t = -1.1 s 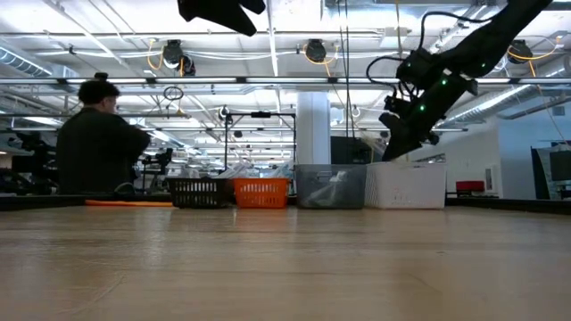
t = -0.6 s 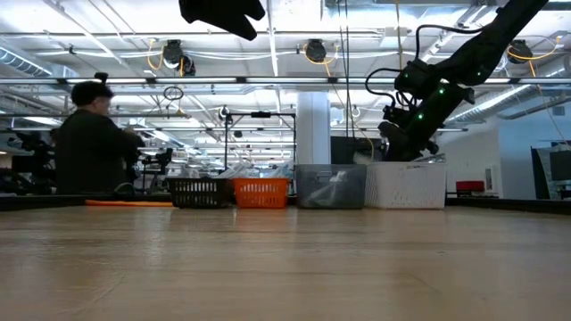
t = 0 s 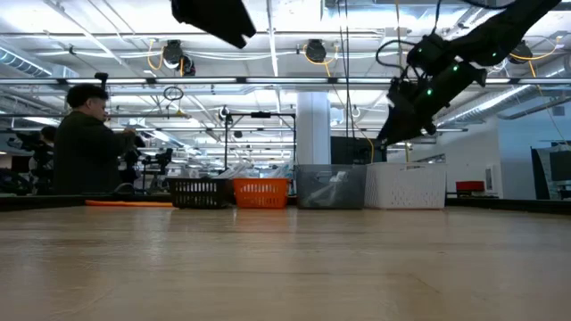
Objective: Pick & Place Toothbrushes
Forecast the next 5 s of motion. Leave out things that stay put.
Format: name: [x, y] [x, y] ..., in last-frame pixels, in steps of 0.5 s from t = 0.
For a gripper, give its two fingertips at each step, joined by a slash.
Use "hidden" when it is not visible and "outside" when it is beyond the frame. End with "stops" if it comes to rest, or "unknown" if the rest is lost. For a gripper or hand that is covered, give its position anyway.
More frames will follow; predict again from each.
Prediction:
robot's left gripper: [248, 45]/[257, 34] [206, 40]/[214, 33] [166, 70]/[168, 58] [143, 131]/[148, 125] [129, 154]/[128, 150] [131, 151]/[130, 144] stops
robot's right gripper: [379, 139]/[387, 143] [398, 94]/[395, 110] [425, 73]/[409, 92] [444, 99]/[425, 113] [446, 103]/[427, 120] [447, 45]/[429, 66] outside/[453, 17] [473, 51]/[449, 73] [472, 66]/[448, 88] stops

